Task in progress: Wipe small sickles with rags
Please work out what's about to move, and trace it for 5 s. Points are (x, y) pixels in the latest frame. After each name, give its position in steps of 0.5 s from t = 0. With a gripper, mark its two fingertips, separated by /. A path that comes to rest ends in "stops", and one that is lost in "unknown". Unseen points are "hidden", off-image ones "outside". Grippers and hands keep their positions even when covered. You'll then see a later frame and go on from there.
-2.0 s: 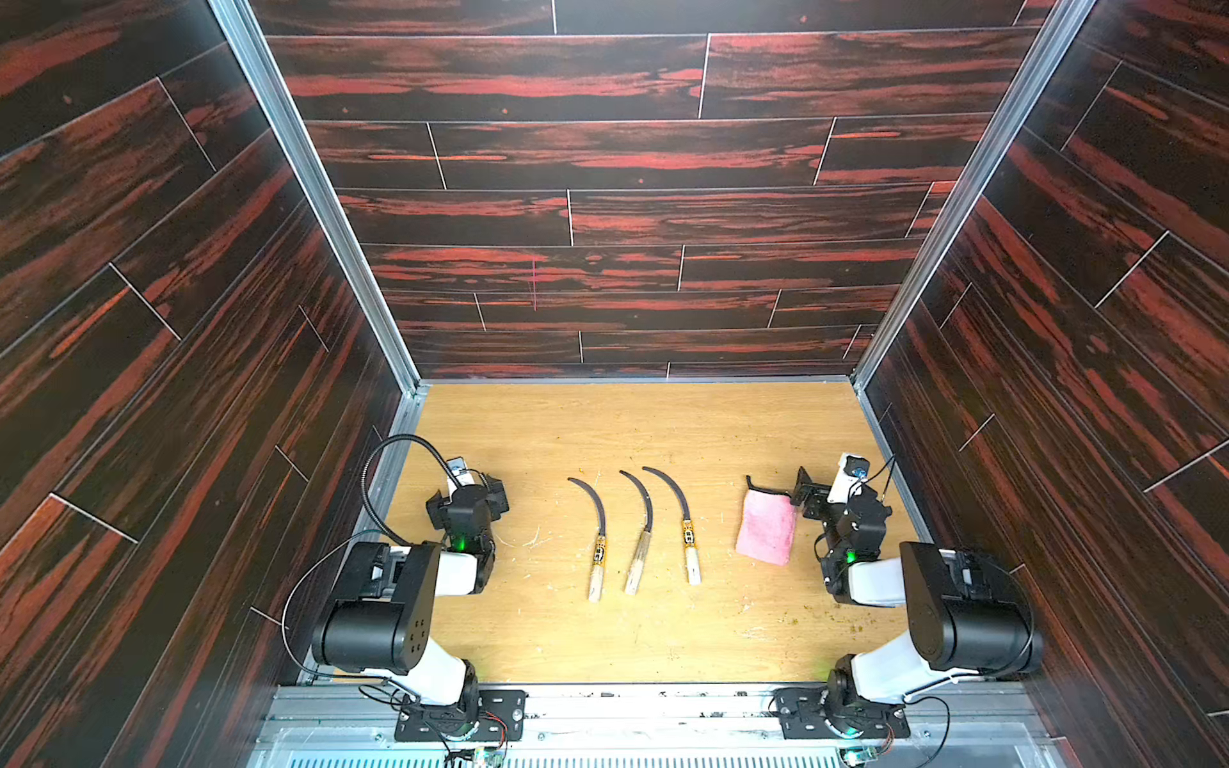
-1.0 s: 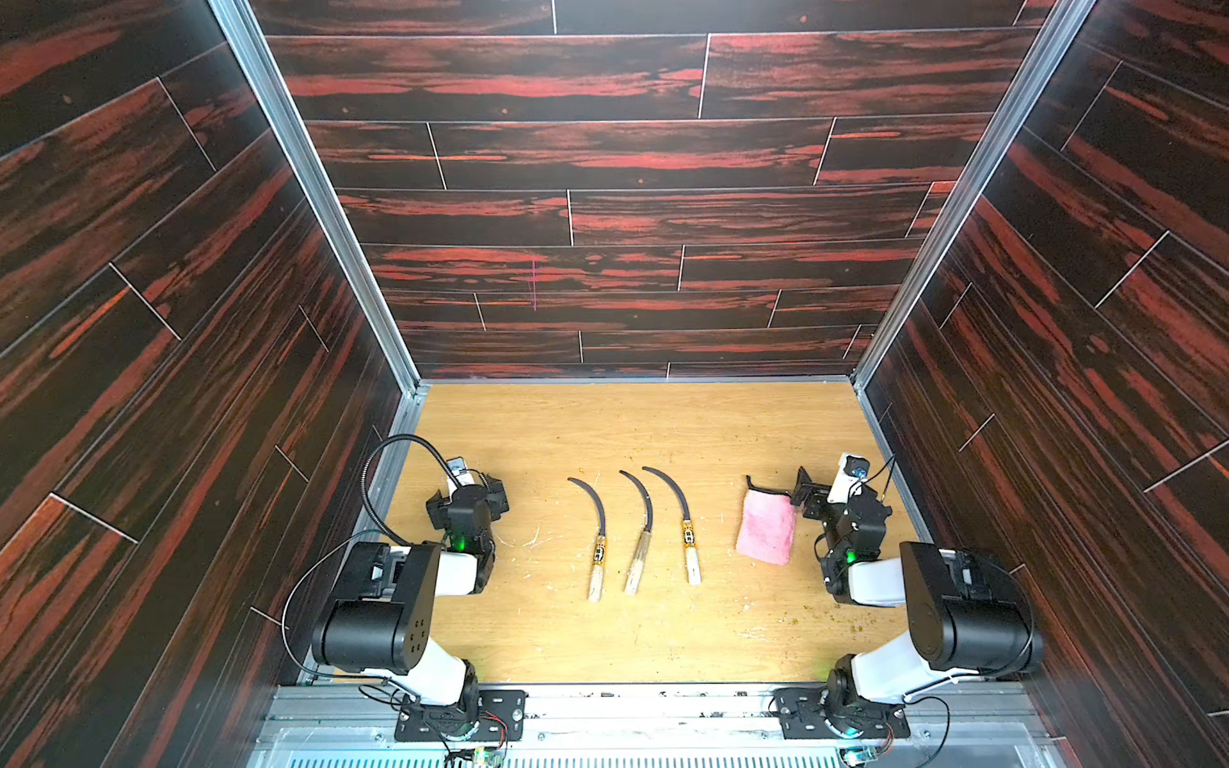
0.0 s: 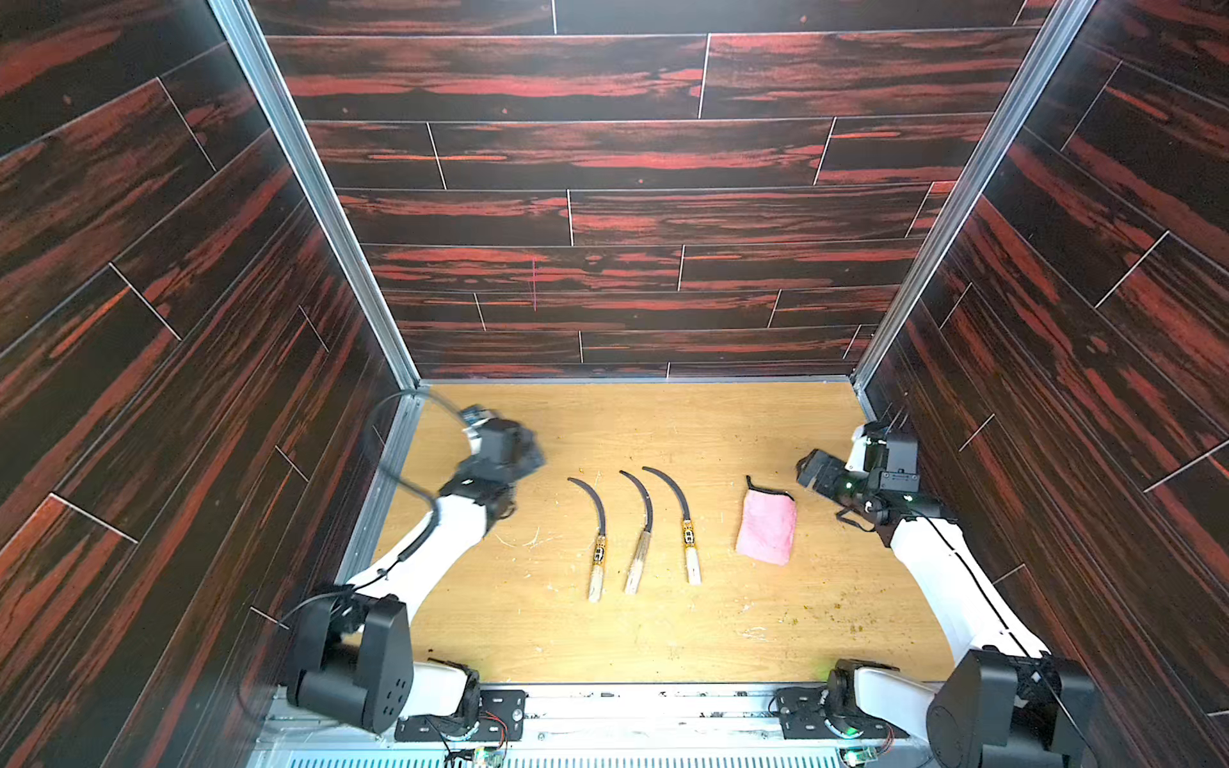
left gripper: (488, 447)/(540, 453) (629, 442)/(654, 467) (718, 467)/(726, 492) (753, 491)/(752, 518) (761, 501)/(757, 530) (755, 505)/(751, 532) (753, 509)/(749, 534) (748, 508)/(744, 533) (719, 516)/(721, 540) (682, 559)/(715, 572) (683, 560)/(710, 571)
right gripper: (801, 467)/(841, 503) (783, 501)/(825, 539) (776, 519)/(817, 555) (776, 520)/(814, 555) (770, 522)/(806, 553) (766, 520)/(801, 549) (764, 516)/(795, 541) (764, 521)/(778, 529) (771, 516)/(780, 523) stops

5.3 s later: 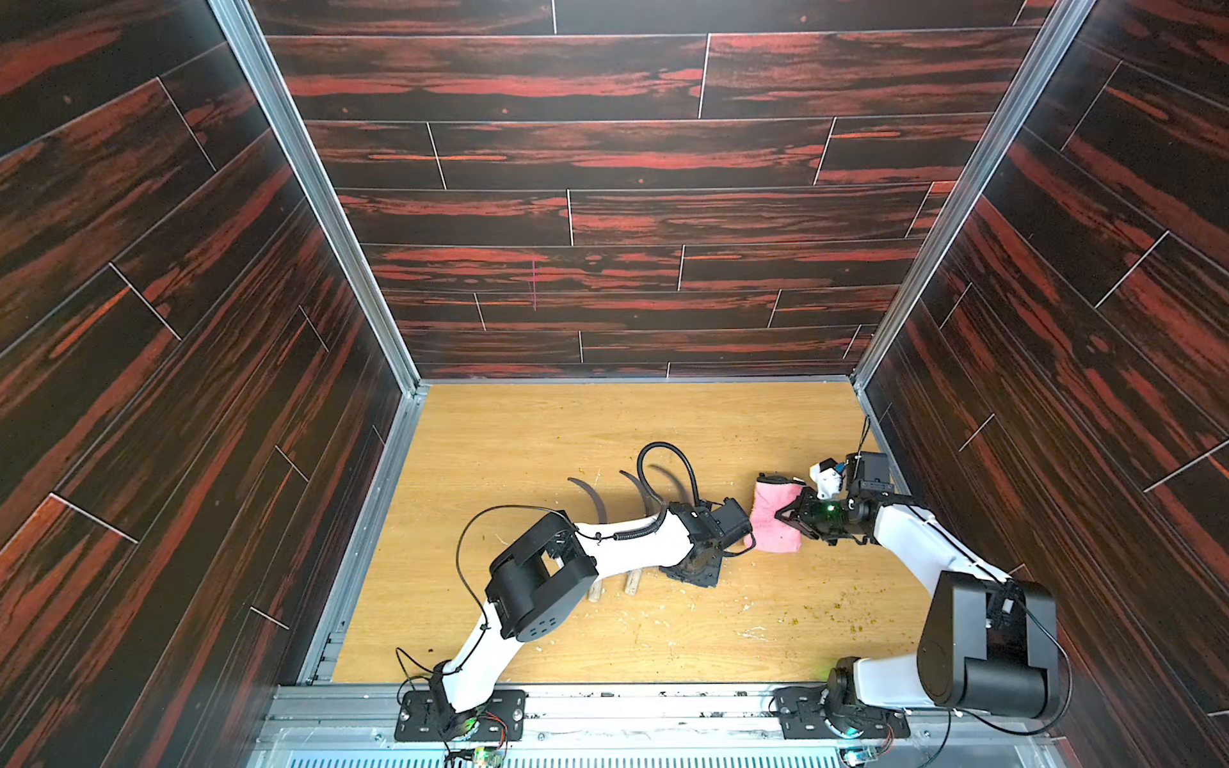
pink rag: (776, 515) (772, 511) (765, 503) (751, 493) (736, 493) (719, 503) (695, 520) (670, 538) (671, 532) (672, 527) (692, 515)
sickle with yellow-labelled handle: (688, 526) (693, 530) (686, 535) (683, 540) (682, 542) (682, 545) hidden hidden hidden hidden (682, 551)
left gripper: (684, 561)/(707, 570) (677, 566)/(693, 574) (663, 574)/(678, 582) (655, 578)/(671, 586) stops
right gripper: (774, 513)/(783, 520) (772, 510)/(782, 518) (765, 503)/(774, 510) (751, 492)/(760, 500) (736, 491)/(746, 500) (719, 499)/(729, 508) (697, 515)/(706, 524) (674, 532)/(684, 540) (674, 527)/(684, 535) (674, 523)/(684, 531) (694, 510)/(703, 517)

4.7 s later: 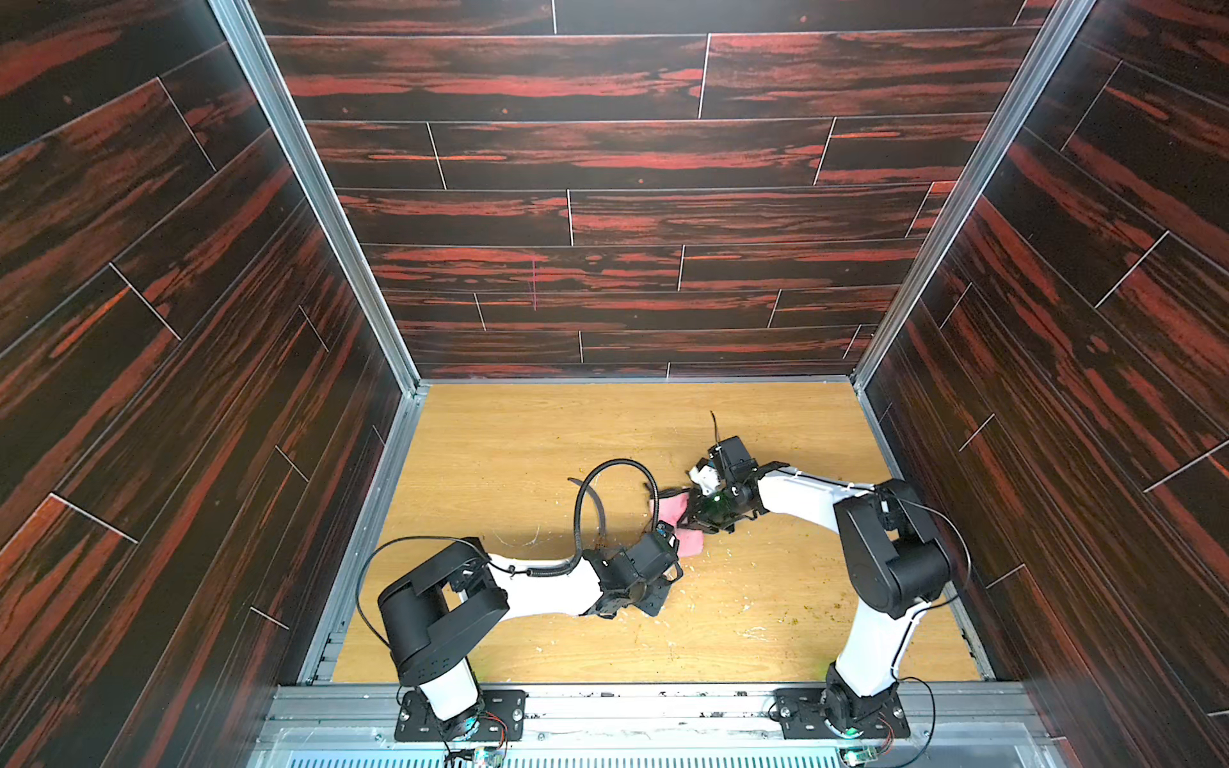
pink rag: (678, 524) (699, 510) (703, 505) (714, 501) (721, 502) (724, 503) (725, 502) (724, 520) (718, 543) (706, 548) (718, 537)
sickle with yellow-labelled handle: hidden (682, 551) (691, 553) (716, 558) (694, 547) (672, 527) (671, 524) (689, 532) (704, 539) stops
sickle with plain wooden handle: (643, 538) (643, 539) (642, 541) (641, 534) (645, 532) (647, 519) (651, 505) stops
left gripper: (649, 582)/(664, 589) (653, 584)/(668, 591) (658, 580)/(674, 588) (673, 585)/(685, 596) (665, 582)/(679, 592) (642, 567)/(657, 576) (639, 559)/(654, 569) (655, 562)/(670, 572) (670, 566)/(685, 575) stops
right gripper: (678, 520)/(688, 528) (701, 504)/(711, 512) (703, 501)/(712, 509) (714, 498)/(723, 505) (721, 499)/(731, 508) (724, 499)/(734, 509) (724, 498)/(734, 508) (721, 515)/(731, 524) (715, 537)/(724, 545) (704, 542)/(713, 550) (719, 533)/(728, 540)

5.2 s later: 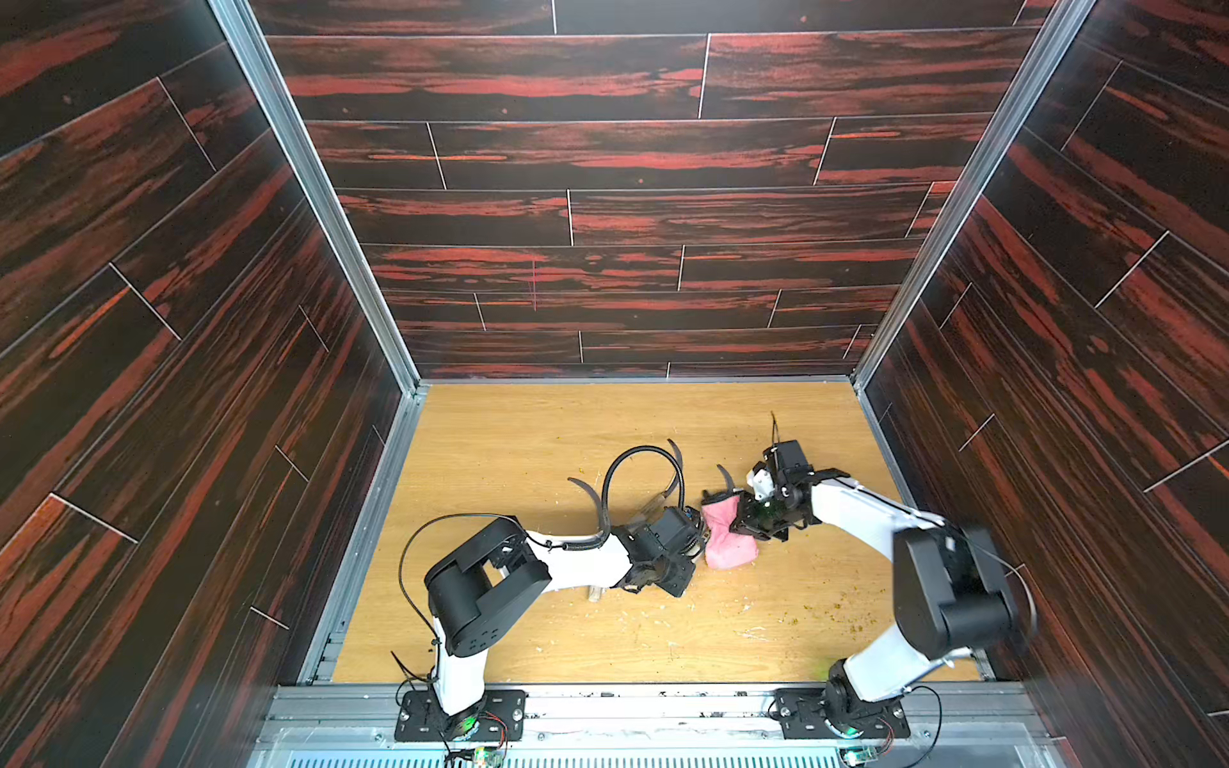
pink rag: (728, 530) (706, 538) (718, 522) (726, 497) (736, 499) (740, 499) (738, 503) (723, 530) (714, 537) (721, 525) (740, 501)
right gripper: (730, 526)/(739, 534) (706, 533)/(715, 541) (718, 520)/(728, 528) (726, 493)/(735, 501) (736, 495)/(746, 503) (740, 495)/(749, 503) (738, 499)/(748, 507) (723, 525)/(733, 532) (711, 531)/(721, 539) (719, 520)/(728, 528) (739, 497)/(748, 505)

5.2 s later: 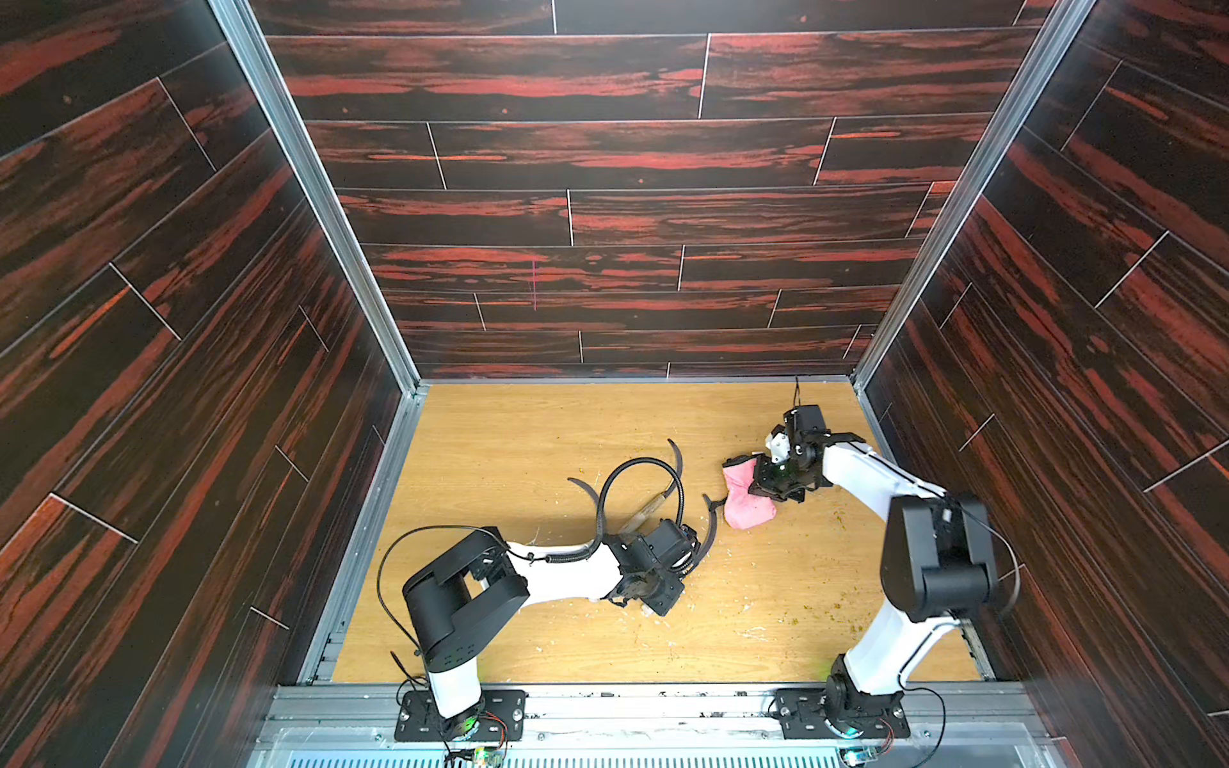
pink rag: (747, 492) (731, 524) (721, 534) (724, 507) (734, 480) (730, 510) (722, 533) (727, 513) (734, 479) (730, 459) (719, 489)
right gripper: (747, 488)/(757, 495) (730, 520)/(740, 528) (718, 531)/(727, 538) (724, 502)/(734, 510) (735, 475)/(745, 483) (730, 506)/(739, 513) (720, 530)/(729, 537) (727, 509)/(736, 516) (735, 475)/(744, 482) (730, 455)/(740, 463) (719, 486)/(728, 493)

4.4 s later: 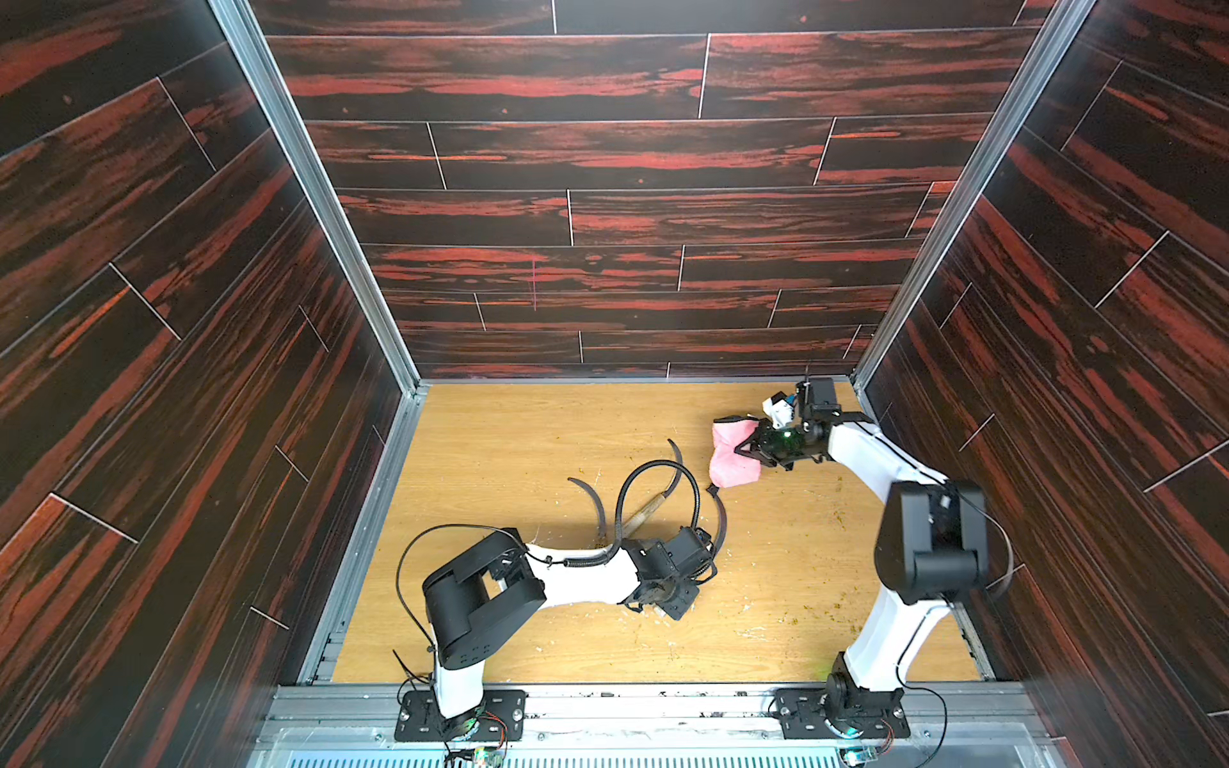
pink rag: (734, 451) (722, 481) (710, 478) (703, 450) (720, 452) (741, 447) (752, 446) (758, 447) (764, 447) (757, 432) (748, 418)
sickle with yellow-labelled handle: (705, 555) (705, 556) (707, 555) (710, 554) (708, 555) (709, 552) (703, 528) (693, 498) (682, 467) (699, 447) (715, 430)
left gripper: (676, 582)/(691, 591) (676, 580)/(691, 590) (675, 580)/(691, 589) (674, 581)/(689, 590) (675, 582)/(691, 591) (682, 579)/(697, 589) (679, 557)/(695, 566) (673, 529)/(690, 536) (667, 501)/(684, 507) (691, 469)/(704, 476) (715, 442)/(723, 450)
right gripper: (734, 447)/(743, 455) (722, 477)/(731, 485) (709, 474)/(719, 482) (701, 446)/(710, 453) (718, 448)/(728, 455) (739, 445)/(749, 453) (750, 444)/(759, 452) (756, 445)/(764, 452) (762, 445)/(770, 453) (754, 429)/(762, 436) (744, 412)/(752, 419)

